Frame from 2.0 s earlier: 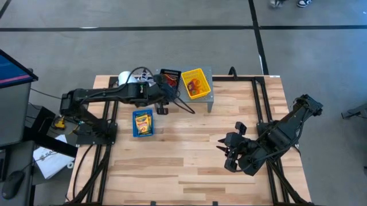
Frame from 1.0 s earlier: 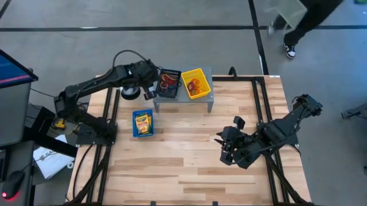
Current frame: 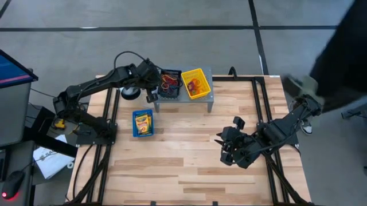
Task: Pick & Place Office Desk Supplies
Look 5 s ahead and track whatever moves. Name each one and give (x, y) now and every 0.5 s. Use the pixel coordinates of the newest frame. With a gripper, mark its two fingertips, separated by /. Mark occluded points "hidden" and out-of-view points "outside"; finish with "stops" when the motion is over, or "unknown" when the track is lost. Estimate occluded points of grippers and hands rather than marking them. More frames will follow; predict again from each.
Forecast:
black basket with rubber bands: (170, 84) (171, 83) (172, 83) (173, 83) (174, 83) (175, 83) (177, 83) (178, 84) stops
robot's left gripper: (157, 85)/(157, 85) (161, 87)/(161, 87) (158, 83)/(158, 83) (159, 79)/(159, 79) (162, 81)/(162, 81) (164, 80)/(164, 80) (166, 81)/(166, 82) (167, 82)/(167, 82) (169, 83)/(169, 83) (167, 83)/(167, 83) (158, 82)/(158, 82)

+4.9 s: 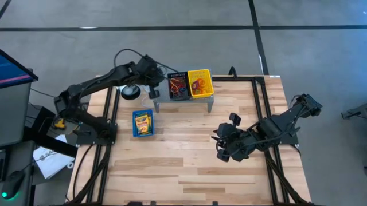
blue basket with crayon boxes: (143, 123) (143, 123) (143, 123) (143, 123) (143, 123) (143, 122) (142, 119) (138, 113) (134, 105) (136, 95) (143, 89)
robot's left gripper: (162, 81)/(162, 81) (144, 108)/(145, 112) (140, 133)/(140, 137) (143, 134)/(143, 137) (145, 136)/(145, 139) (145, 136)/(145, 136) (142, 131)/(142, 131) (141, 126)/(141, 126) (137, 120)/(137, 120) (140, 110)/(140, 110) (144, 103)/(144, 103)

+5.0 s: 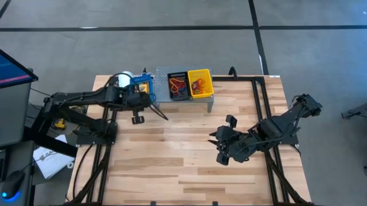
blue basket with crayon boxes: (143, 89) (150, 87) (154, 86) (157, 85) stops
robot's left gripper: (144, 103)/(144, 103) (152, 101)/(152, 101) (154, 98)/(154, 98) (158, 99)/(158, 99) (160, 98)/(160, 99) (161, 98)/(161, 98) (161, 97)/(161, 99) (161, 95)/(161, 99) (159, 90)/(160, 96) (137, 88)/(138, 94) (132, 103)/(132, 109)
robot's right gripper: (208, 140)/(210, 135) (208, 140)/(209, 135) (208, 141)/(209, 136) (208, 142)/(209, 137) (208, 142)/(209, 137) (208, 142)/(209, 137) (208, 142)/(209, 137) (208, 142)/(209, 137) (208, 143)/(209, 138) (226, 121)/(227, 116) (248, 108)/(248, 104)

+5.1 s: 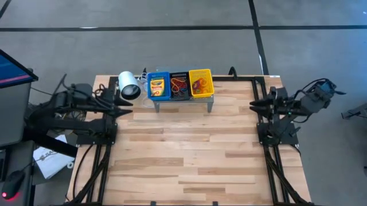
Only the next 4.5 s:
robot's left gripper: (134, 104)/(134, 110) (140, 114)/(139, 119) (147, 121)/(145, 126) (147, 126)/(145, 131) stops
robot's right gripper: (249, 108)/(249, 105) (246, 123)/(245, 119) (241, 134)/(239, 131) (237, 142)/(236, 139) stops

